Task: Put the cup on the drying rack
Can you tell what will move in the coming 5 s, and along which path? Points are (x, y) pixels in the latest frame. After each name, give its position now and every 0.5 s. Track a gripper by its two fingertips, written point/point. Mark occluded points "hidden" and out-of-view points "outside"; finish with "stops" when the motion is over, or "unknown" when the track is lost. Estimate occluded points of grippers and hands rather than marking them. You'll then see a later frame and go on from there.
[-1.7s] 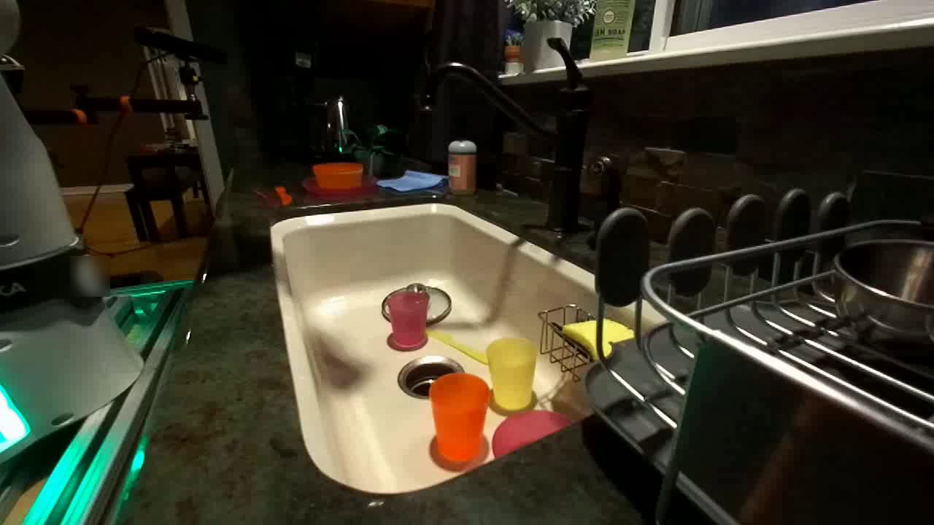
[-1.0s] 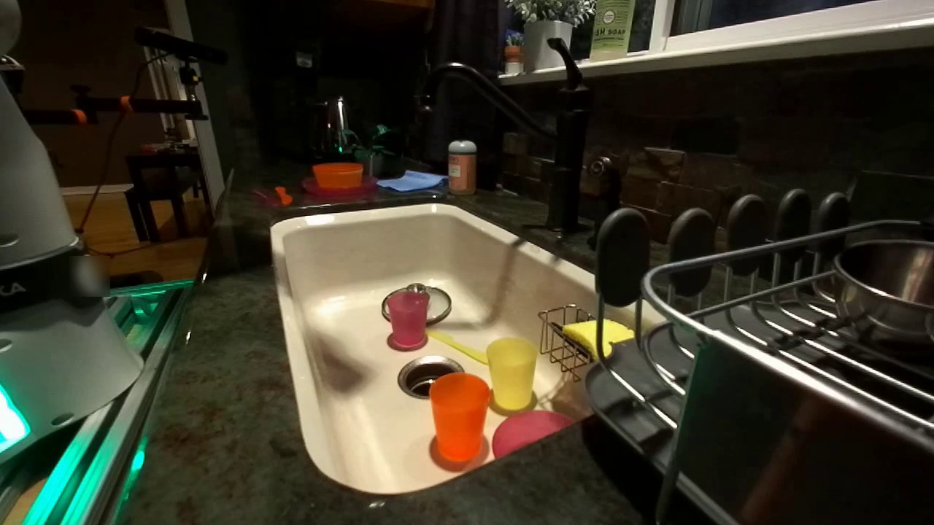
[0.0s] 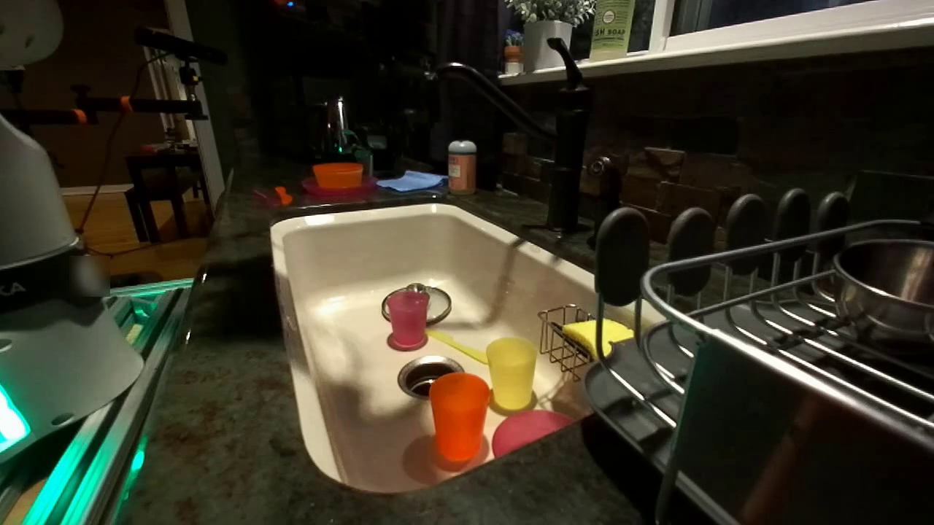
gripper: (387, 171)/(421, 162) (361, 262)/(408, 249) (360, 288)/(406, 273) (357, 318)/(402, 296) (378, 334)/(416, 308) (397, 347)/(431, 322) (400, 346)/(434, 322) (400, 339)/(436, 319) (398, 336)/(434, 317) stops

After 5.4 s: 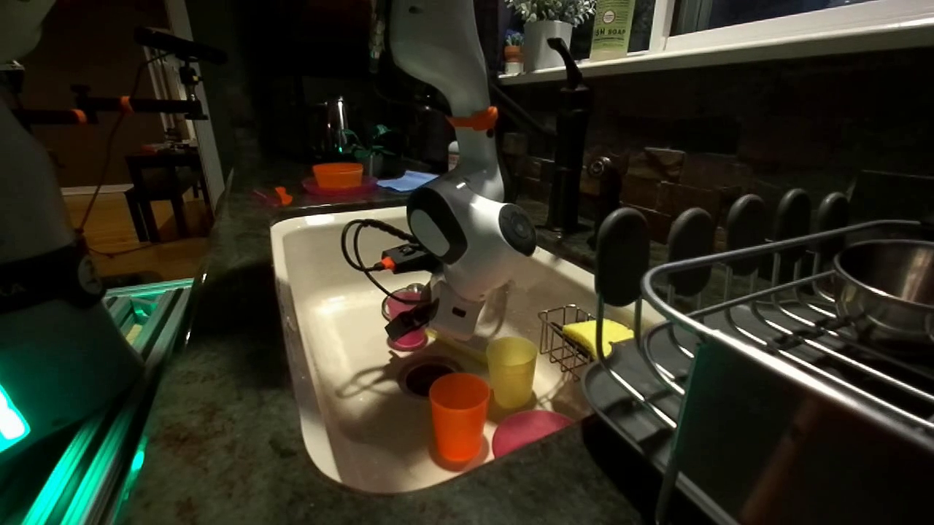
pink plastic cup: (409, 318) (409, 318) (412, 315) (418, 302) (431, 306) (429, 319) (421, 326) (418, 328) (427, 315) (423, 301) (421, 262)
gripper: (394, 336)/(429, 319) (397, 336)/(423, 323) (400, 333)/(425, 320) (402, 313)/(428, 301) (423, 326)/(455, 316) (409, 342)/(447, 332) (408, 340)/(449, 328) (400, 351)/(444, 334) (426, 332)/(466, 310) (410, 335)/(452, 312) (419, 266)/(462, 250)

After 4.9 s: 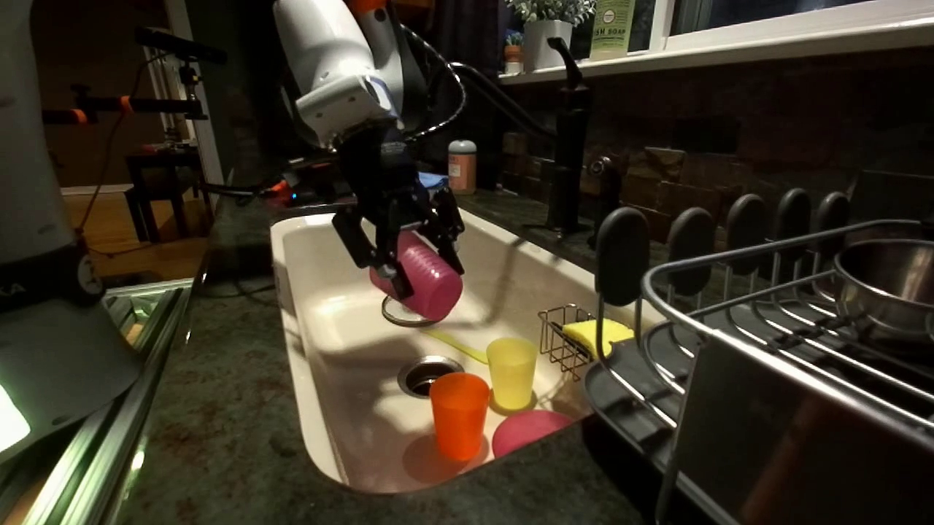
pink plastic cup: (417, 277) (431, 220) (439, 204) (443, 177) (452, 130) (463, 112) (487, 82) (519, 55) (558, 25) (601, 2) (622, 0)
gripper: (412, 298)/(455, 279) (431, 232)/(473, 218) (445, 214)/(481, 203) (451, 178)/(486, 176) (469, 116)/(505, 128) (476, 101)/(514, 117) (511, 43)/(546, 76) (546, 10)/(580, 54) outside/(627, 9) outside outside

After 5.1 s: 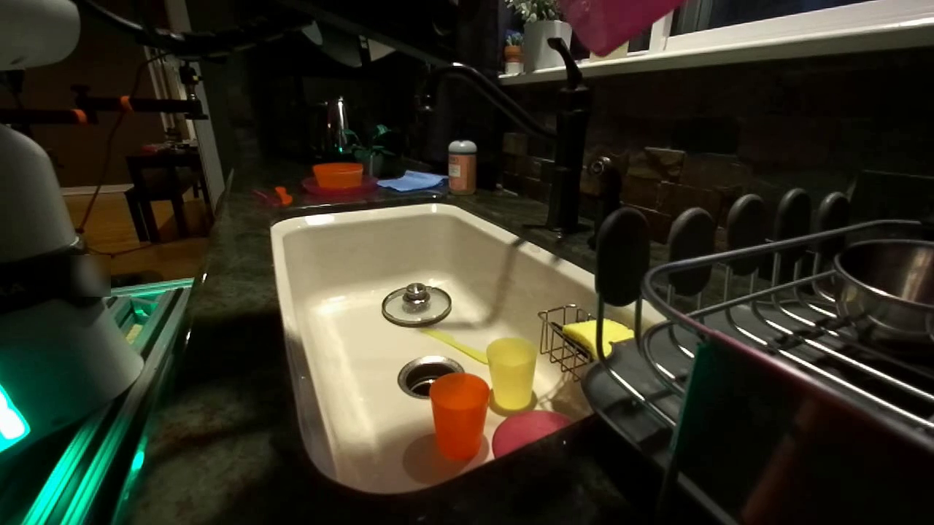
pink plastic cup: (625, 0) (662, 18) (675, 61) (686, 106) (698, 121) (709, 128) (701, 150) (690, 174) (622, 255) (600, 280) (600, 280)
gripper: outside outside outside (730, 82)/(751, 92) (749, 83)/(763, 97) (754, 93)/(765, 110) (743, 112)/(755, 129) (723, 142)/(738, 155) (690, 147)/(716, 162) (679, 144)/(713, 156) (608, 109)/(689, 128)

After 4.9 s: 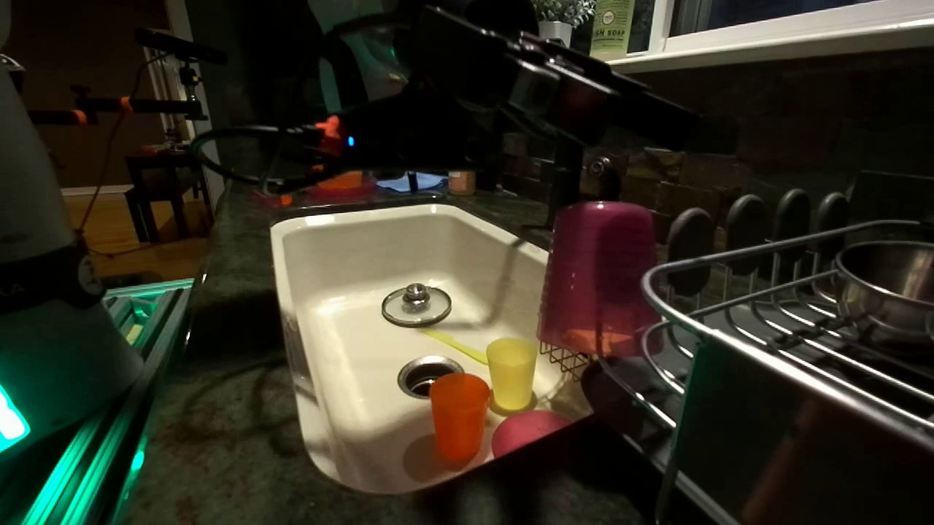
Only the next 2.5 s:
gripper: (619, 125)/(691, 139) (556, 14)/(657, 88) (581, 58)/(619, 131) (523, 116)/(562, 158) outside/(580, 56) outside/(582, 24)

